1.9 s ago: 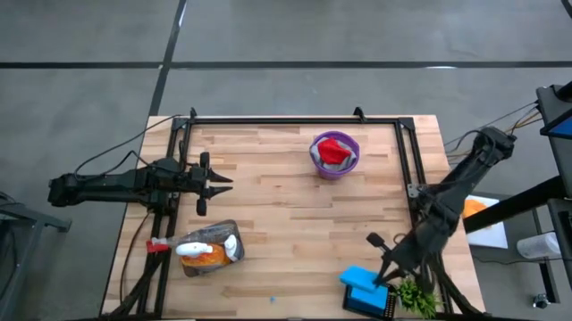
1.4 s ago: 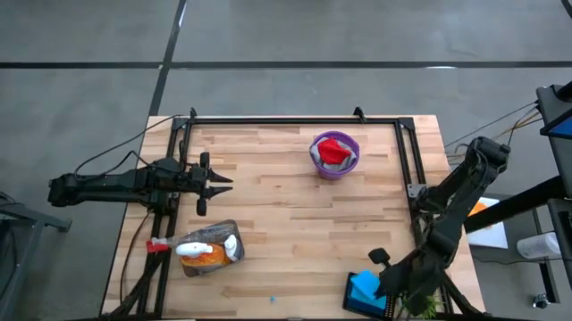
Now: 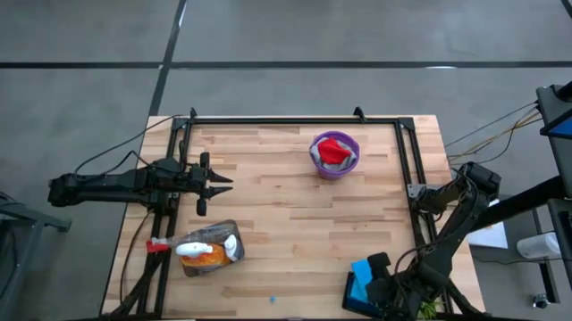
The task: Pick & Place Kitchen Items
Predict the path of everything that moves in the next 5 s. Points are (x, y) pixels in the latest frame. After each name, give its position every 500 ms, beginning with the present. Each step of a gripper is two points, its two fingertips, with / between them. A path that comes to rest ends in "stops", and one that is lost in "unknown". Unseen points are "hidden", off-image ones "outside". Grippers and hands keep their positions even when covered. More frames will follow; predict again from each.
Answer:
blue sponge: (365, 277) (365, 279) (364, 281) (363, 285) (363, 288) stops
robot's left gripper: (233, 182)/(233, 188) (233, 182)/(233, 188) (233, 182)/(233, 188) (233, 182)/(233, 188) (233, 182)/(233, 188) (233, 182)/(233, 188) (231, 197)/(229, 203) (233, 200)/(231, 206) stops
robot's right gripper: (376, 301)/(371, 287) (363, 272)/(361, 254) (362, 246)/(362, 245) (369, 261)/(368, 261) (366, 268)/(366, 268) (359, 261)/(359, 261) (347, 263)/(347, 263) (353, 259)/(353, 259) (365, 242)/(365, 241) stops

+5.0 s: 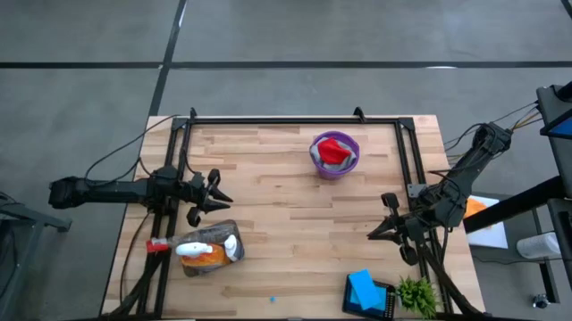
robot's left gripper: (233, 202)/(230, 208) (233, 200)/(231, 205) (235, 195)/(233, 199) (229, 186)/(224, 201) (210, 186)/(207, 205) (188, 209)/(189, 228) (171, 218)/(174, 235) (164, 228)/(169, 245) (165, 240)/(168, 253) (163, 241)/(166, 254) (161, 241)/(164, 254)

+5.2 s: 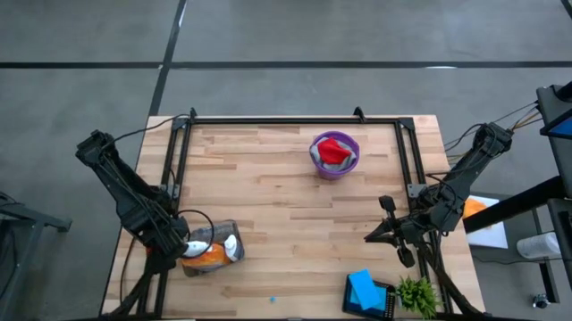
clear spray bottle with red trigger: (193, 237) (181, 224) (168, 223) (167, 224) (173, 226) (186, 221) (196, 220) (196, 228) (196, 227) (201, 225) (206, 222)
orange spray bottle with white trigger: (202, 253) (200, 240) (199, 235) (199, 238) (198, 240) (201, 240) (202, 240) (200, 243) (200, 242) (201, 239) (201, 237)
slim white bottle: (231, 247) (230, 218) (223, 211) stops
gray translucent bin: (212, 248) (208, 232) stops
robot's left gripper: (158, 245)/(160, 252) (149, 251)/(149, 252) (141, 250)/(141, 251) (139, 255)/(139, 256) (151, 256)/(151, 257) (166, 254)/(166, 254) (169, 244)/(171, 247) (165, 240)/(170, 250) (161, 241)/(167, 254) (173, 229)/(180, 243) (174, 228)/(179, 243)

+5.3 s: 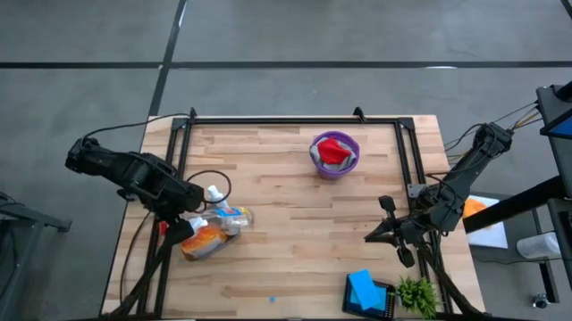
clear spray bottle with red trigger: (209, 221) (214, 219) (220, 218) (234, 218) (265, 218) (277, 229) stops
robot's left gripper: (175, 226)/(182, 240) (180, 218)/(188, 233) (184, 209)/(192, 230) (207, 197)/(211, 222) (235, 194)/(232, 222) (235, 181)/(237, 209) (235, 179)/(240, 206) (239, 174)/(246, 200) (266, 199)/(266, 199) (265, 178)/(265, 178) (235, 152)/(235, 152)
robot's right gripper: (365, 241)/(365, 241) (365, 241)/(365, 241) (365, 241)/(365, 241) (365, 241)/(365, 241) (348, 236)/(347, 233) (305, 246)/(300, 229) (292, 261)/(285, 250) (290, 258)/(285, 250) (292, 257)/(291, 256) (298, 269)/(297, 268) (291, 254)/(291, 253)

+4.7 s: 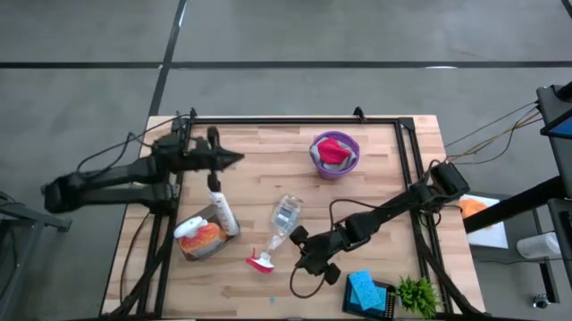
clear spray bottle with red trigger: (278, 230) (278, 230) (278, 230) (279, 229) (282, 225) (278, 240) (280, 242) (272, 224) (249, 209) (223, 204) (215, 208)
robot's left gripper: (247, 158)/(247, 158) (233, 151)/(233, 151) stops
robot's right gripper: (297, 267)/(296, 266) (290, 249)/(287, 243) (282, 256)/(271, 244) (273, 251)/(264, 243) (270, 241)/(268, 239) (268, 253)/(267, 252) (268, 267)/(266, 265) (295, 212)/(294, 210) (254, 206)/(253, 204) (227, 193)/(227, 191) (218, 200)/(217, 198)

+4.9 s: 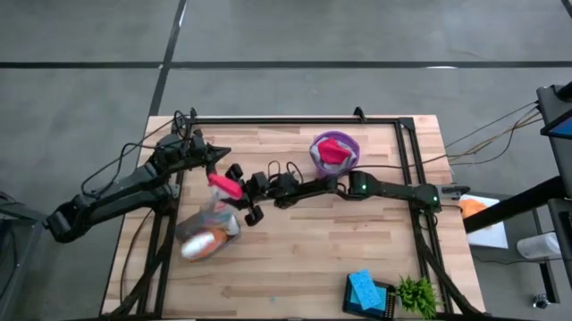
clear spray bottle with red trigger: (215, 207) (212, 214) (212, 217) (212, 219) stops
orange spray bottle with white trigger: (204, 243) (213, 245) stops
robot's left gripper: (231, 150)/(231, 150) (231, 150)/(231, 150) (231, 150)/(231, 150) (231, 150)/(231, 150) (231, 149)/(231, 149) (231, 149)/(231, 149) (230, 149)/(230, 149) (233, 180)/(233, 180) (234, 182)/(234, 182) (233, 193)/(233, 193) (231, 208)/(231, 208)
robot's right gripper: (221, 195)/(220, 193) (212, 204)/(212, 203) (213, 217)/(207, 203) (211, 223)/(202, 204) (211, 230)/(201, 211) (224, 229)/(213, 210) (237, 222)/(225, 202) (257, 220)/(242, 196) (313, 204)/(306, 177) (364, 205)/(361, 181) (365, 227)/(358, 205)

